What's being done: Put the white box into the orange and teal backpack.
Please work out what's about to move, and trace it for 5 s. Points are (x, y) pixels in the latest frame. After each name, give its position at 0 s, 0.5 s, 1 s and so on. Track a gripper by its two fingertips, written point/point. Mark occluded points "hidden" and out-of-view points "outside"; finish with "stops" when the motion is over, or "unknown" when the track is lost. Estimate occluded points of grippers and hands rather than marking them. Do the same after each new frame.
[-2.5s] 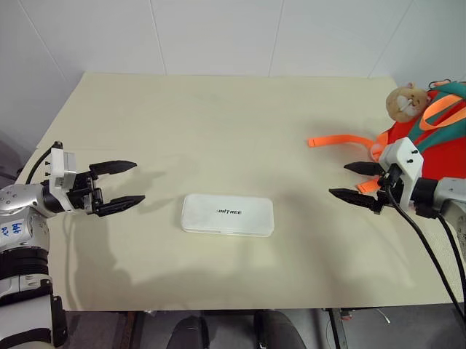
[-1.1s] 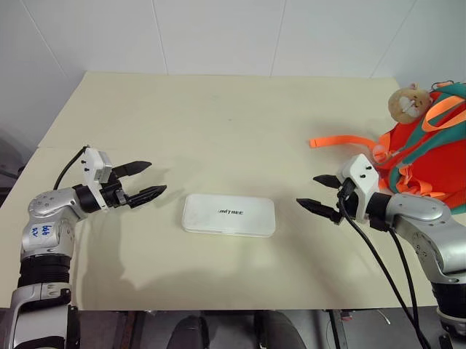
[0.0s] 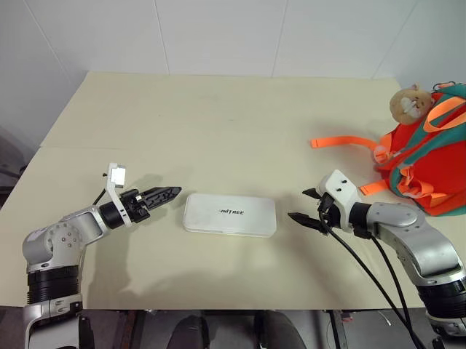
white plastic box: (229, 215) (229, 215) (227, 215) (227, 213) (232, 216) (238, 220) (240, 217) (240, 213) (240, 211) (237, 197) (237, 196)
left gripper: (181, 188)/(178, 193) (186, 195)/(181, 201) (190, 198)/(183, 206) (187, 186)/(183, 199) (189, 198)/(185, 209) (191, 214)/(186, 224) (206, 209)/(198, 222) (211, 201)/(202, 214) (211, 201)/(202, 212) (206, 192)/(198, 203) (206, 191)/(198, 203)
right gripper: (288, 214)/(302, 192) (279, 212)/(293, 190) (272, 211)/(285, 189) (272, 210)/(284, 188) (271, 209)/(284, 186) (269, 209)/(282, 185) (268, 208)/(281, 185) (270, 208)/(282, 186) (274, 210)/(286, 187) (281, 210)/(293, 186) (284, 210)/(295, 186)

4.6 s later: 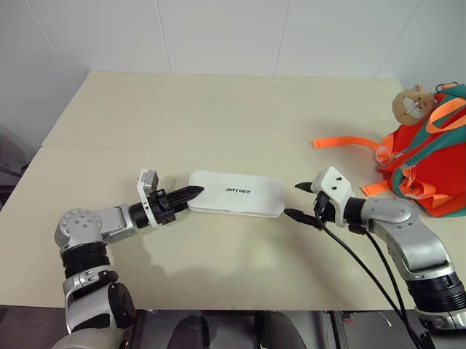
white plastic box: (237, 193) (237, 197) (237, 190) (238, 180) (240, 170) (244, 165) (249, 161) (253, 156) (256, 153) (256, 148) (256, 144)
left gripper: (205, 189)/(197, 201) (207, 192)/(199, 204) (206, 186)/(198, 199) (205, 179)/(199, 193) (207, 173)/(201, 188) (210, 170)/(204, 185) (211, 165)/(205, 181) (213, 161)/(207, 177) (215, 156)/(208, 174) (213, 151)/(206, 169) (213, 148)/(206, 167)
right gripper: (283, 210)/(294, 186) (284, 209)/(296, 186) (287, 210)/(300, 187) (290, 211)/(304, 188) (294, 211)/(308, 188) (314, 204)/(327, 188) (346, 192)/(356, 187) (377, 181)/(386, 185) (391, 171)/(398, 180) (400, 162)/(406, 175) (399, 153)/(405, 165)

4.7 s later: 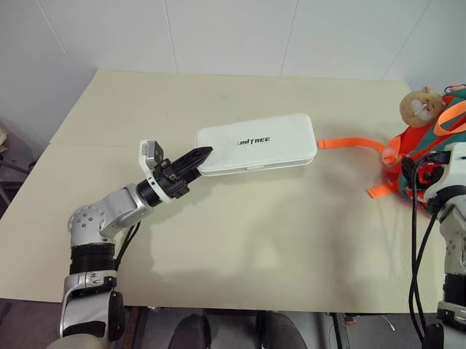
white plastic box: (257, 145) (256, 143) (255, 142) (252, 141) (249, 142) (236, 140) (223, 138) (211, 137) (213, 144) (212, 142) (213, 136)
orange and teal backpack: (444, 156) (442, 152) (441, 148) (438, 145) (430, 144) (413, 150) (397, 155) (383, 164) (373, 188) (367, 196) (365, 191)
tan plush hamster keychain: (421, 108) (419, 104) (416, 100) (414, 96) (400, 100) (369, 116) (338, 131) (312, 150) (299, 181) (303, 195) (307, 194)
left gripper: (213, 148)/(207, 167) (212, 148)/(206, 167) (211, 148)/(206, 167) (209, 148)/(204, 168) (206, 150)/(202, 169) (193, 147)/(189, 167) (180, 144)/(177, 165) (169, 142)/(166, 163) (172, 146)/(167, 165) (168, 142)/(163, 155) (167, 139)/(159, 137)
right gripper: (403, 156)/(409, 171) (397, 150)/(403, 162) (390, 144)/(396, 152) (384, 139)/(390, 144) (374, 135)/(376, 145) (355, 155)/(358, 161) (337, 176)/(340, 176) (326, 199)/(329, 195) (333, 242)/(334, 236) (342, 256)/(342, 249) (345, 249)/(345, 242)

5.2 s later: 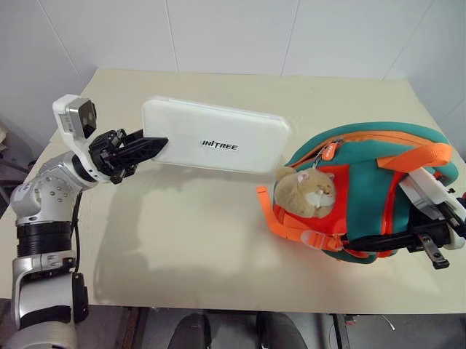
white plastic box: (216, 135) (234, 132) (243, 129) (253, 131) (269, 142) (286, 153) (302, 161) (321, 177) hidden hidden hidden
orange and teal backpack: (364, 189) (363, 185) (363, 183) (363, 182) (365, 183) (367, 185) (367, 184) (366, 183) stops
tan plush hamster keychain: (305, 192) (307, 188) (304, 185) (304, 182) (306, 184) (308, 185) (308, 181) (301, 177) (301, 175) (301, 173) (305, 173)
left gripper: (169, 140)/(159, 130) (180, 137)/(170, 124) (194, 133)/(185, 119) (206, 133)/(199, 119) (226, 142)/(222, 125) (246, 150)/(244, 132) (268, 153)/(268, 134) (293, 168)/(295, 150) (305, 173)/(307, 155) (316, 178)/(320, 160) (324, 179)/(329, 159)
right gripper: (344, 246)/(344, 239) (339, 238)/(339, 231) (336, 234)/(337, 228) (333, 231)/(334, 225) (331, 230)/(332, 223) (329, 228)/(330, 221) (327, 225)/(328, 219) (324, 225)/(325, 219) (323, 224)/(324, 217) stops

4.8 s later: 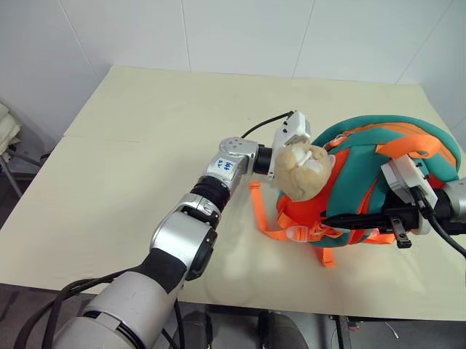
orange and teal backpack: (367, 180) (367, 180) (366, 179) (364, 178) (363, 178) (362, 177) (360, 175) (361, 173) stops
tan plush hamster keychain: (303, 172) (307, 175) (311, 174) (310, 174) (302, 170) (292, 160) (288, 154) (290, 154) (291, 155) (292, 162) (291, 170)
left gripper: (323, 179)/(327, 161) (326, 179)/(331, 155) (318, 176)/(327, 149) (299, 174)/(305, 150) (280, 167)/(278, 137) (275, 154)/(267, 123) (284, 150)/(273, 126) (300, 153)/(290, 131) (307, 156)/(297, 134) (302, 158)/(294, 143) (297, 162)/(291, 153)
right gripper: (321, 222)/(323, 215) (321, 221)/(323, 215) (321, 220)/(323, 214) (321, 220)/(322, 214) (320, 220)/(322, 214) (320, 219)/(321, 213) (319, 217)/(320, 211) (317, 210)/(318, 204) (314, 202)/(317, 197) stops

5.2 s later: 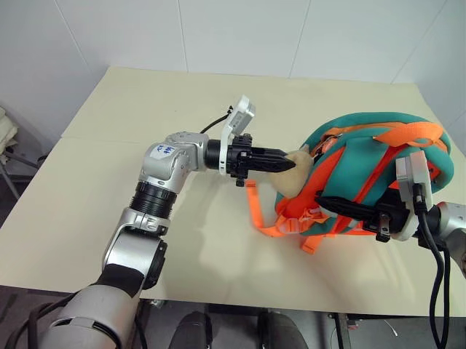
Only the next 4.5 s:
orange and teal backpack: (363, 172) (353, 171) (348, 169) (346, 169) (344, 169) (341, 168) (344, 169) (345, 173) stops
tan plush hamster keychain: (291, 172) (266, 178) (250, 176) (247, 171) (244, 165) (234, 191) (239, 193) (242, 192) stops
left gripper: (296, 164)/(291, 155) (268, 171)/(264, 160) (252, 169)/(248, 158) (248, 163)/(245, 153) (244, 158)/(241, 148) (234, 185)/(232, 177) (243, 186)/(242, 178) (245, 182)/(244, 168) (223, 172)/(219, 154) (200, 161)/(195, 141)
right gripper: (315, 198)/(317, 193) (315, 198)/(318, 193) (315, 199)/(317, 194) (313, 200)/(316, 194) (312, 201)/(315, 195) (312, 201)/(315, 195) (311, 203)/(314, 197) (316, 210)/(318, 201) (358, 215)/(366, 197) (401, 219)/(414, 194)

